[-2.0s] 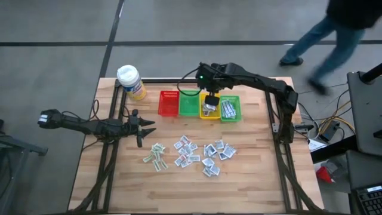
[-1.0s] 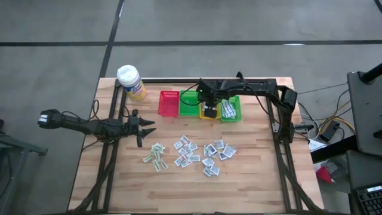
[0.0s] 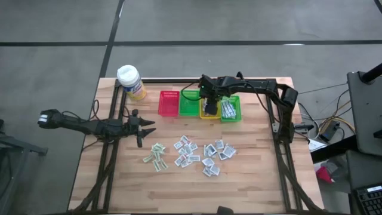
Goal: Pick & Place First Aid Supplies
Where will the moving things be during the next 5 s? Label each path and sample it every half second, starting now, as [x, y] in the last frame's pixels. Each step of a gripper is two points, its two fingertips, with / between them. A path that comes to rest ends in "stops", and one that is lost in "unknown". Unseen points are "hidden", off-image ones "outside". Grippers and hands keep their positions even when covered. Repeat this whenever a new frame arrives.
robot's right gripper: [208, 102]/[209, 98] [207, 118]/[208, 114] [213, 139]/[212, 135] [218, 145]/[218, 140] [219, 143]/[219, 139] [217, 144]/[216, 140] [218, 142]/[218, 139] [216, 141]/[216, 140] [218, 138]/[218, 137] [208, 129]/[208, 128] [198, 119]/[198, 118]

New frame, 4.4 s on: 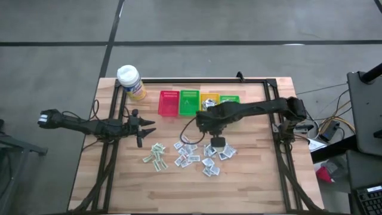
robot's right gripper: [211, 131]/[211, 131] [199, 120]/[199, 120] [199, 117]/[199, 116] [205, 89]/[205, 89] [208, 84]/[208, 84] [206, 96]/[206, 96] [206, 101]/[206, 101] [208, 106]/[208, 106] [208, 107]/[208, 107] [208, 110]/[208, 107] [207, 110]/[209, 105]

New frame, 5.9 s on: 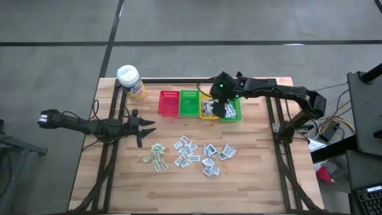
robot's right gripper: [211, 106]/[212, 100] [221, 122]/[222, 116] [225, 143]/[225, 136] [220, 155]/[220, 147] [219, 167]/[219, 160] [214, 166]/[212, 158] [210, 166]/[207, 159] [209, 167]/[208, 160] [200, 167]/[201, 160] [194, 174]/[194, 167] [198, 166]/[200, 158]

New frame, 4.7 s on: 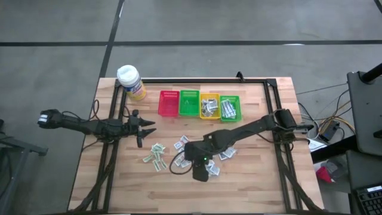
robot's right gripper: [193, 174]/[193, 167] [199, 161]/[202, 153] [198, 165]/[203, 159] [198, 169]/[203, 162] [196, 172]/[201, 166] [196, 171]/[199, 164] [196, 171]/[200, 164] [203, 168]/[206, 161] [205, 166]/[208, 159] [205, 164]/[208, 158] [206, 162]/[207, 159]

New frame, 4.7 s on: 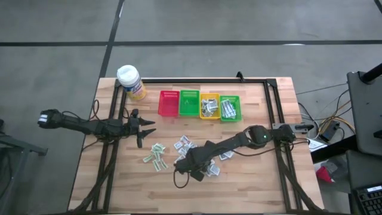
white and blue wipe packet: [208, 162] [209, 160] [209, 159] [211, 154] hidden hidden hidden hidden hidden [208, 108] [208, 108]
robot's right gripper: [205, 163]/[208, 158] [206, 161]/[207, 159] [208, 159]/[208, 159] [201, 158]/[201, 158] [199, 147]/[199, 147] [201, 114]/[201, 114] [208, 84]/[208, 84] [210, 88]/[210, 88] [209, 99]/[209, 99] [207, 102]/[207, 102] [207, 103]/[207, 103]

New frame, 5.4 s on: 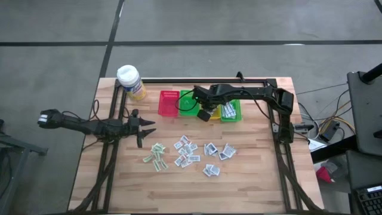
robot's right gripper: [206, 106]/[207, 105] [205, 106]/[207, 102] [207, 133]/[207, 129] [219, 149]/[220, 144] [216, 161]/[216, 155] [215, 176]/[214, 170] [217, 179]/[216, 173] [215, 181]/[215, 173] [213, 181]/[214, 173] [215, 179]/[217, 172] [215, 179]/[217, 172]

